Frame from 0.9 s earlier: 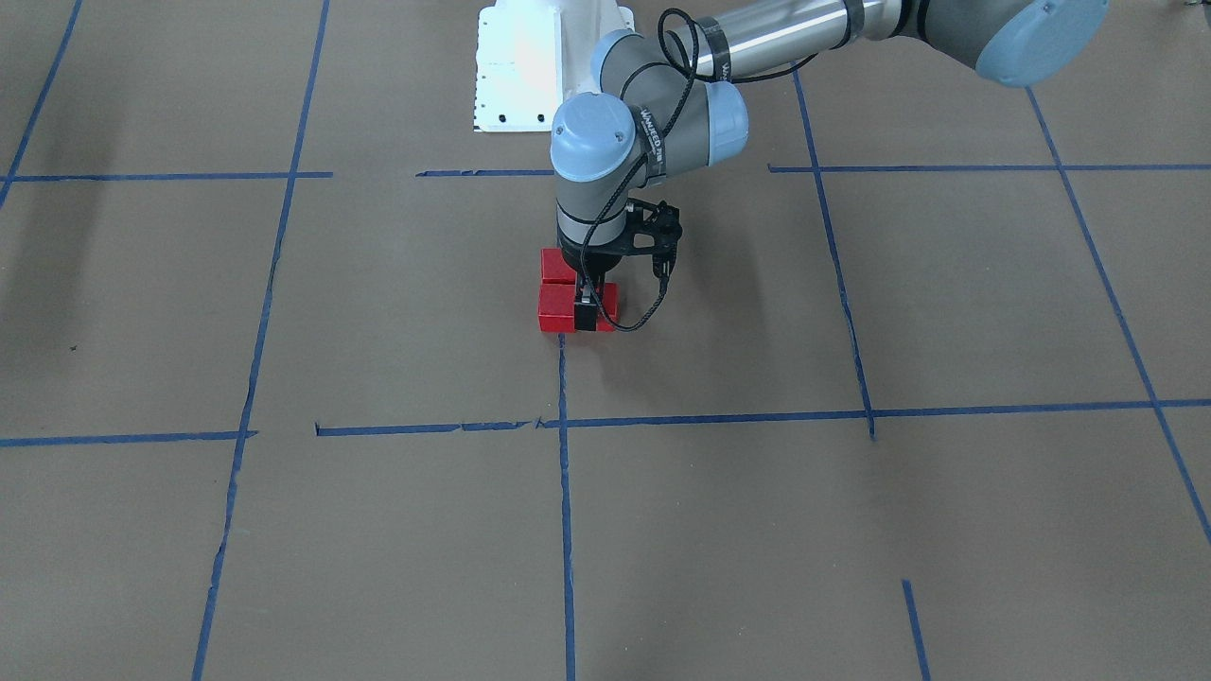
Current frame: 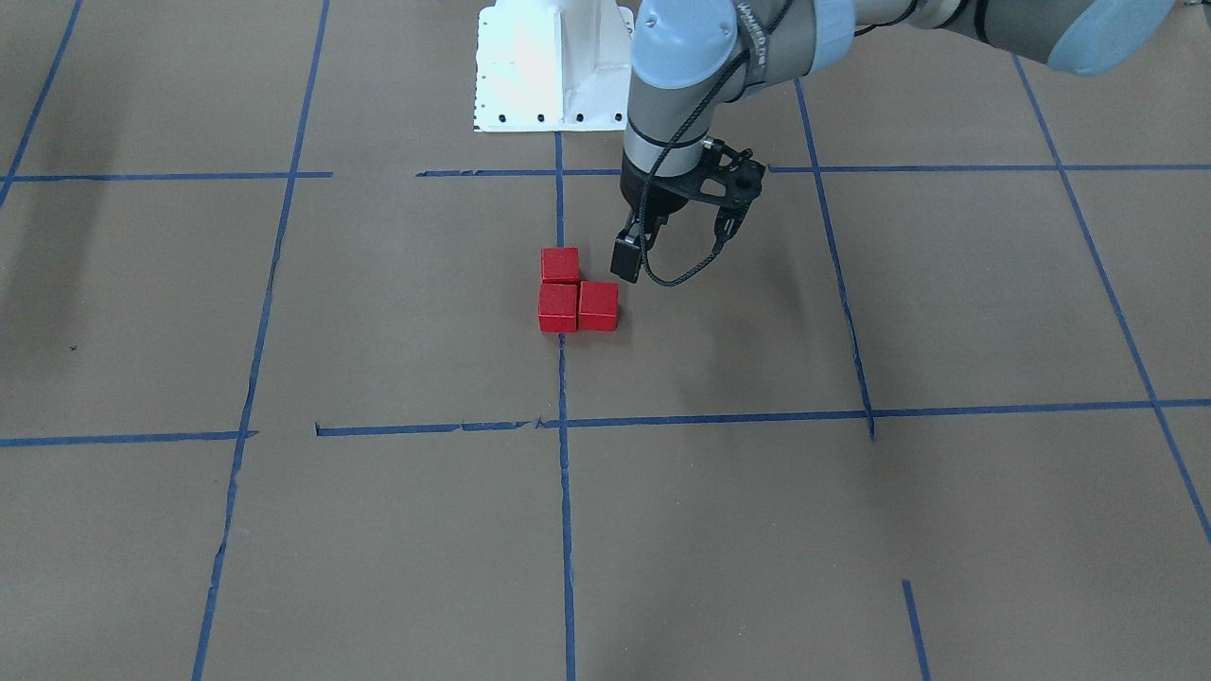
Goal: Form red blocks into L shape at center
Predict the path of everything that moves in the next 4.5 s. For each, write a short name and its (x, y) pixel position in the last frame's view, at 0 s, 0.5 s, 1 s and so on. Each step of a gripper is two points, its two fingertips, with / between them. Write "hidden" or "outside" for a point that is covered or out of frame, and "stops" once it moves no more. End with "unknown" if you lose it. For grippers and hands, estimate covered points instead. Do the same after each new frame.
robot's left gripper: (658, 226)/(630, 279) (808, 227)/(746, 252) (1030, 249)/(952, 247) outside/(1175, 201) outside/(1209, 174) outside stops

